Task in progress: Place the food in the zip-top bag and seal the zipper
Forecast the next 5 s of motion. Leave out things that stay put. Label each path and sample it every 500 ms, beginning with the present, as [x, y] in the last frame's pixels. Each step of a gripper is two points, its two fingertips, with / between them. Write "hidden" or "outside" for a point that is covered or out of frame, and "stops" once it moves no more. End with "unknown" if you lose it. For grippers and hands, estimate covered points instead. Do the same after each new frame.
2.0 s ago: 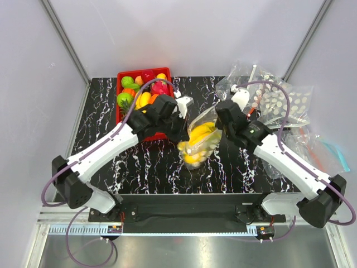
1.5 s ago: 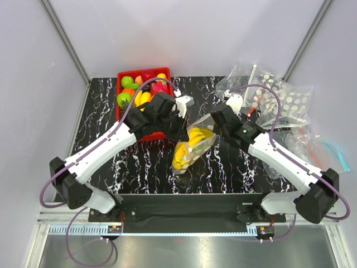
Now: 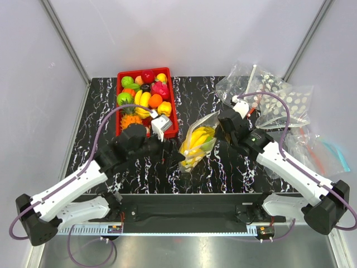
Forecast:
polka-dot zip-top bag: [198, 141] [199, 141] [201, 142] [201, 147] [201, 151] stops
yellow banana bunch: [200, 139] [200, 140] [201, 141] [202, 145] [202, 149] [200, 151] [199, 151] stops
yellow oblong fruit: [190, 158] [193, 158] [193, 159] [192, 162] [191, 164] [187, 166] [186, 167] stops
green round fruit: [208, 143] [210, 145] [211, 147] [211, 152] [211, 157] [209, 159] [208, 160] stops
robot's left gripper: [172, 145]/[185, 157] [176, 147]/[188, 162] [186, 149]/[186, 149] [182, 139]/[182, 139] [185, 142]/[185, 142] [184, 142]/[184, 142] [185, 144]/[185, 144] [184, 143]/[184, 143] [184, 143]/[184, 143] [185, 141]/[185, 141] [185, 138]/[187, 145]
robot's right gripper: [217, 129]/[217, 129] [218, 129]/[218, 129] [220, 130]/[220, 130] [226, 133]/[231, 134] [198, 129]/[205, 122] [183, 145]/[186, 130] [180, 141]/[181, 133] [179, 142]/[180, 134] [181, 146]/[181, 140] [182, 140]/[182, 139] [183, 136]/[184, 135]

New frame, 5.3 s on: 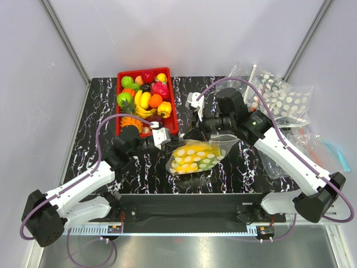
polka-dot zip-top bag: [200, 154] [194, 153] [187, 150] [178, 145] [175, 144] [172, 143] [172, 143] [176, 145] [180, 147] [183, 149] [184, 144]
yellow banana bunch: [196, 152] [192, 150] [185, 147] [174, 144] [170, 144] [168, 145] [167, 146] [171, 146] [176, 146] [179, 148] [180, 147]
yellow oblong fruit: [184, 167] [179, 166] [172, 160] [165, 156] [163, 157] [161, 158] [160, 159] [164, 158] [170, 158] [172, 161] [174, 161]
green round fruit: [208, 163] [202, 163] [195, 161] [187, 161] [185, 162] [183, 161] [182, 161] [186, 162] [191, 165] [194, 167] [196, 163]
robot's left gripper: [186, 142]/[186, 143] [182, 137]/[182, 137] [179, 134]/[179, 134] [158, 122]/[158, 122] [153, 121]/[153, 121] [154, 122]/[154, 122] [156, 123]/[156, 123] [157, 123]/[157, 123] [149, 119]/[157, 121] [134, 118]/[150, 120] [122, 124]/[141, 129]
robot's right gripper: [184, 136]/[184, 135] [185, 137]/[186, 136] [189, 137]/[189, 136] [194, 137]/[195, 136] [206, 144]/[207, 144] [202, 150]/[209, 143] [184, 139]/[196, 125] [179, 134]/[184, 127] [185, 137]/[185, 137] [180, 142]/[187, 132] [199, 135]/[216, 126]

